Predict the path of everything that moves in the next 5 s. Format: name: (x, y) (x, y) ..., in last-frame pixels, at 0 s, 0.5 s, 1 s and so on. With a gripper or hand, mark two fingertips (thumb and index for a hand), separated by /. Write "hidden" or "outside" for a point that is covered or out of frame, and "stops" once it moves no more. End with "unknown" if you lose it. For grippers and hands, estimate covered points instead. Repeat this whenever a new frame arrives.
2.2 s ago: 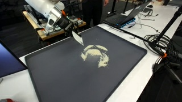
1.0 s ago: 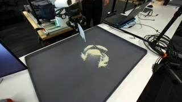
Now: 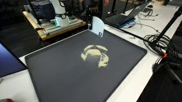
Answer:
white plastic scraper: (96, 27) (103, 30) (104, 33) (105, 37) (107, 48) (109, 56) (110, 61) (109, 62) (108, 63) (108, 62) (108, 60)
gripper: (91, 29)/(91, 29) (97, 33)/(97, 33) (97, 38)/(97, 38) (98, 41)/(98, 41) (102, 54)/(102, 54) (104, 63)/(104, 63) (105, 66)/(105, 66) (104, 67)/(103, 67) (104, 69)/(103, 68) (104, 67)/(104, 67) (104, 65)/(104, 65)

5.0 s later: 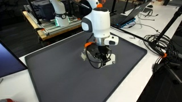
white plastic scraper: (108, 60) (104, 56) (99, 51) (97, 49) (99, 45) (102, 41) (109, 32) (112, 30) (113, 29) (112, 27) (104, 29)
human hand: (102, 3)/(103, 4) (101, 3)/(102, 4) (101, 3)/(102, 4) (101, 4)/(102, 4) (101, 4)/(102, 5) (101, 4)/(103, 5) outside outside outside outside (107, 6)/(108, 7)
gripper: (104, 65)/(104, 65) (100, 60)/(100, 60) (97, 56)/(96, 56) (94, 54)/(94, 54) (95, 52)/(95, 52) (98, 47)/(98, 47) (105, 38)/(105, 38) (108, 35)/(107, 35) (108, 33)/(108, 33) (108, 31)/(109, 31) (101, 33)/(101, 33)

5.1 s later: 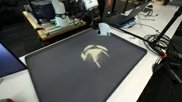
white plastic scraper: (103, 29) (99, 32) (93, 34) (84, 35) (77, 36) (73, 37) (73, 39) (75, 43) (75, 47) (76, 51) (79, 54)
gripper: (100, 34)/(100, 33) (98, 35)/(98, 34) (91, 36)/(92, 36) (84, 36)/(85, 36) (80, 36)/(81, 36) (75, 36)/(76, 36) (77, 37)/(77, 37) (79, 41)/(79, 41) (78, 44)/(79, 44) (78, 48)/(78, 48) (77, 53)/(77, 53)

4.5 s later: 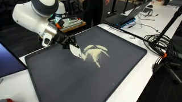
white plastic scraper: (76, 51) (79, 54) (85, 54) (94, 50) (96, 47) (97, 41) (96, 33) (94, 27) (89, 25) (83, 25) (78, 32)
gripper: (78, 48)/(78, 48) (77, 53)/(77, 52) (82, 53)/(83, 53) (89, 50)/(89, 49) (90, 48)/(90, 48) (91, 44)/(91, 43) (90, 36)/(90, 35) (89, 30)/(90, 30) (86, 25)/(86, 25) (81, 27)/(81, 27) (77, 33)/(77, 33)

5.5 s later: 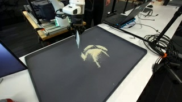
white plastic scraper: (78, 39) (79, 42) (80, 45) (79, 50) (81, 52) (85, 53) (90, 51) (92, 49) (92, 47) (93, 38) (102, 28)
gripper: (76, 39)/(77, 39) (77, 40)/(78, 40) (79, 45)/(79, 45) (78, 50)/(78, 50) (77, 53)/(78, 53) (81, 54)/(81, 54) (88, 51)/(88, 51) (92, 49)/(92, 49) (89, 48)/(90, 47) (89, 40)/(90, 40) (98, 30)/(98, 30)

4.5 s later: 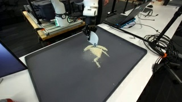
white plastic scraper: (93, 39) (102, 29) (107, 26) (110, 26) (112, 28) (113, 27) (113, 25) (111, 23) (105, 19) (92, 22) (91, 24)
gripper: (89, 40)/(90, 40) (97, 31)/(97, 31) (103, 27)/(103, 27) (106, 29)/(106, 29) (107, 32)/(107, 32) (110, 31)/(110, 31) (110, 30)/(110, 30) (107, 27)/(107, 27) (102, 24)/(102, 23) (90, 27)/(91, 27) (90, 27)/(90, 27)

